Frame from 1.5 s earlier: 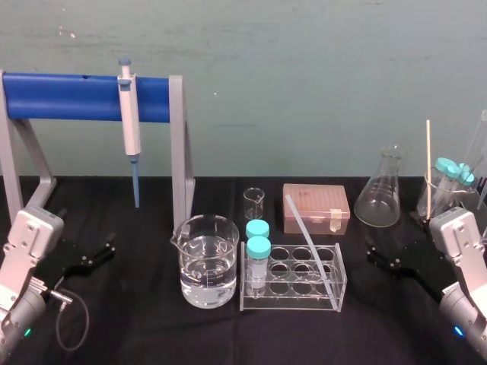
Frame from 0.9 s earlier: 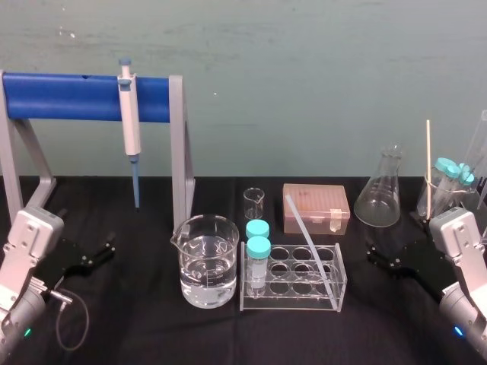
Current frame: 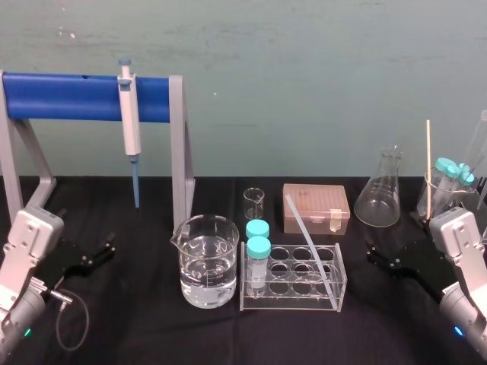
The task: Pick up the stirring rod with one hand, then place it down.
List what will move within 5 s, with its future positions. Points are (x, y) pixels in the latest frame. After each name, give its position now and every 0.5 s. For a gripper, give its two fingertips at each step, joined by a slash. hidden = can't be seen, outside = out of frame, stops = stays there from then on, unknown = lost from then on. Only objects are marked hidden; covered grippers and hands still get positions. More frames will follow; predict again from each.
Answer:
robot's right gripper: (365, 235)/(407, 214) (365, 235)/(407, 214) (366, 223)/(410, 200) (330, 214)/(370, 185) (293, 213)/(328, 182) (283, 213)/(313, 189) (278, 218)/(305, 198) (277, 223)/(304, 203) (278, 221)/(302, 204) (285, 217)/(296, 209) (292, 215)/(294, 213)

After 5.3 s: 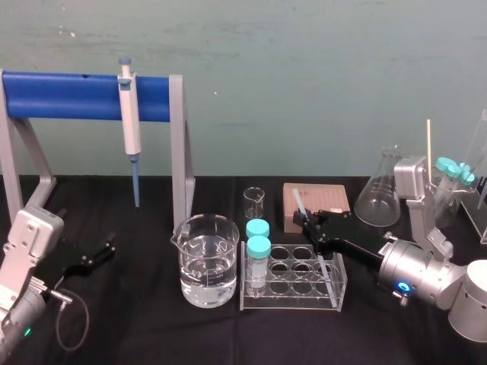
translucent white stirring rod: (317, 247) (327, 208) (352, 159) (364, 179) (367, 182) stops
robot's right gripper: (292, 213)/(295, 211) (309, 170)/(312, 168) (341, 122)/(345, 120) (355, 144)/(359, 142) stops

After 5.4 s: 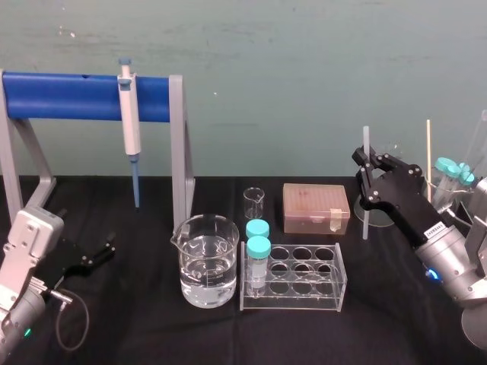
translucent white stirring rod: (367, 182) (350, 189) (336, 199) (327, 208) (324, 217) (322, 226) (321, 235) (318, 240) (316, 245) (313, 250) (313, 251)
robot's right gripper: (355, 147)/(359, 145) (338, 154)/(342, 152) (323, 164)/(326, 161) (312, 173)/(315, 171) (308, 181)/(312, 178) (305, 192)/(308, 190) (303, 202)/(305, 199) (303, 201)/(305, 199) (294, 204)/(308, 192) (288, 210)/(315, 187) (301, 194)/(335, 169)

